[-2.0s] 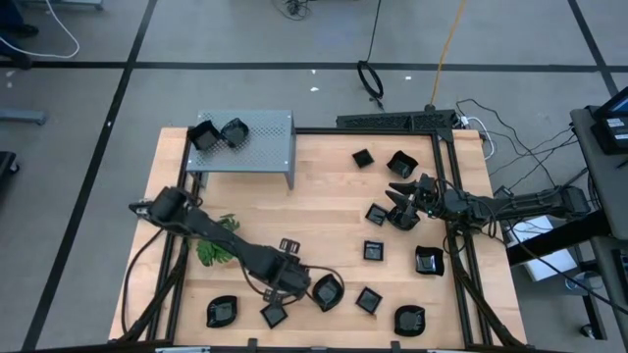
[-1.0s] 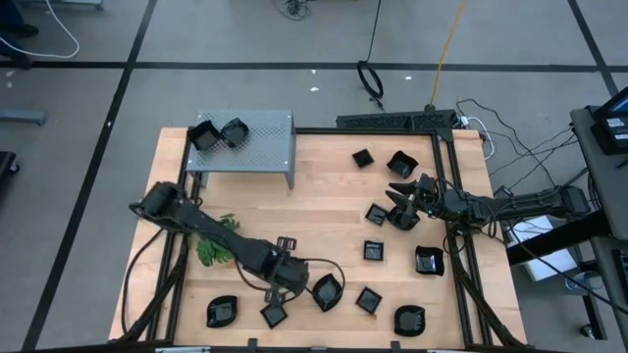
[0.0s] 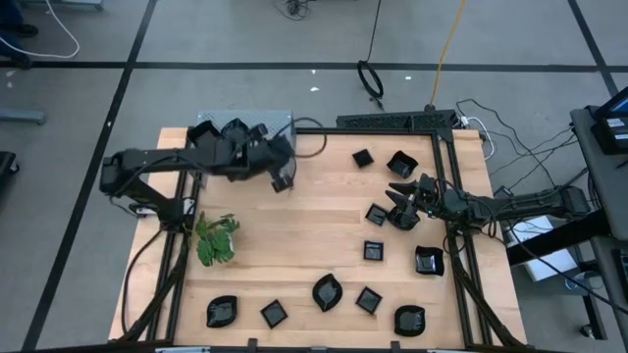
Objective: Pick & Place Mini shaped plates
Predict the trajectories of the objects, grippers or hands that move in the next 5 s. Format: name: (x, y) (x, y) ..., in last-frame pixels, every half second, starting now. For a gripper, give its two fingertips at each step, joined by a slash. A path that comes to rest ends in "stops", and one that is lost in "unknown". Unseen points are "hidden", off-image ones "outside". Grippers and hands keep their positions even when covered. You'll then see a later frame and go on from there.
robot's left gripper: (285, 152)/(285, 152) (274, 143)/(275, 144) (275, 144)/(276, 146) (274, 139)/(277, 145) (247, 124)/(253, 135) (228, 122)/(235, 132) (233, 132)/(239, 142) (240, 138)/(245, 148) (241, 136)/(246, 146) (274, 172)/(278, 184) (282, 263)/(286, 276)

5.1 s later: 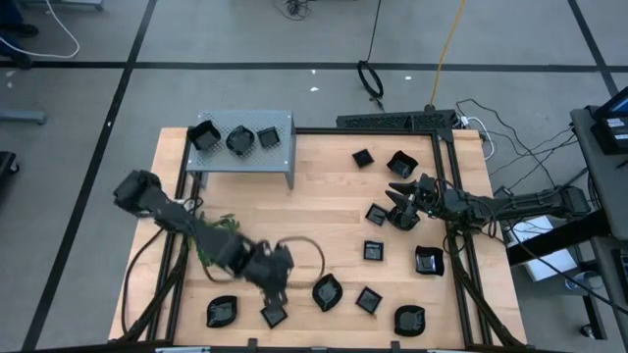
small black square plate: (274, 314) hidden hidden hidden hidden hidden hidden (278, 271) (292, 256) (286, 182) hidden
robot's left gripper: (282, 276)/(286, 288) (283, 318)/(288, 329) (276, 318)/(283, 328) (273, 289)/(278, 300) (282, 277)/(285, 289) (276, 282)/(275, 295) (274, 279)/(274, 291) (273, 280)/(273, 283) (288, 272)/(288, 272) (288, 180)/(288, 180) (271, 141)/(271, 141)

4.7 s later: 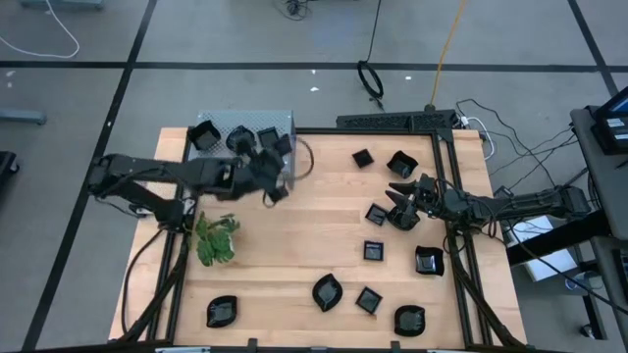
small black square plate: (282, 146) hidden hidden hidden hidden hidden (269, 134) stops
robot's left gripper: (281, 157)/(282, 157) (270, 139)/(270, 139) (269, 139)/(269, 139) (266, 140)/(266, 141) (266, 139)/(267, 141) (268, 135)/(271, 141) (288, 142)/(294, 149) (309, 183)/(313, 191) (316, 241)/(320, 248) (310, 270)/(314, 276) (318, 279)/(323, 284)

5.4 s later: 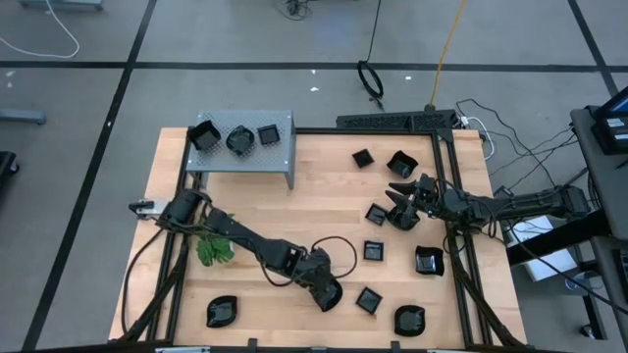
black leaf-shaped plate: (327, 292) (335, 281) (337, 243) (302, 188) (255, 141) (240, 134) (239, 138) hidden hidden hidden hidden
robot's left gripper: (321, 283)/(325, 288) (330, 282)/(330, 282) (338, 234)/(338, 234) (299, 174)/(299, 174) (246, 132)/(246, 132) (231, 127)/(231, 127) (231, 131)/(232, 132) (228, 123)/(235, 127) (238, 123)/(246, 128) (273, 148)/(277, 156) (307, 213)/(312, 222)

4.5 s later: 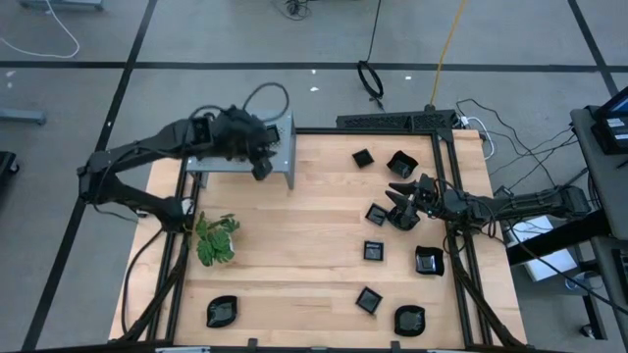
robot's left gripper: (271, 145)/(276, 153) (306, 208)/(311, 216) (277, 286)/(283, 293) (243, 317)/(252, 321) (233, 319)/(243, 322) (227, 304)/(237, 307) (230, 305)/(239, 307) (226, 301)/(235, 304) (231, 302)/(231, 302) (274, 288)/(274, 288) (301, 236)/(301, 236)

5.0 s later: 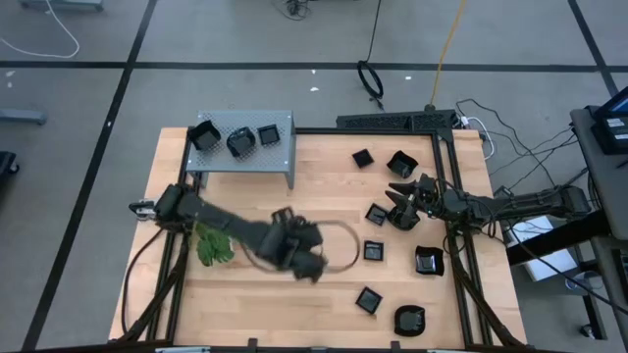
black leaf-shaped plate: hidden hidden hidden hidden hidden hidden (239, 123) (231, 152) (225, 157) (219, 161) (214, 165)
robot's left gripper: (301, 236)/(301, 236) (307, 187)/(307, 187) (288, 141)/(288, 141) (254, 115)/(254, 115) (253, 130)/(253, 130) (250, 130)/(251, 130) (243, 126)/(244, 126) (236, 147)/(237, 146) (235, 133)/(236, 132) (238, 130)/(239, 130) (239, 156)/(242, 157)

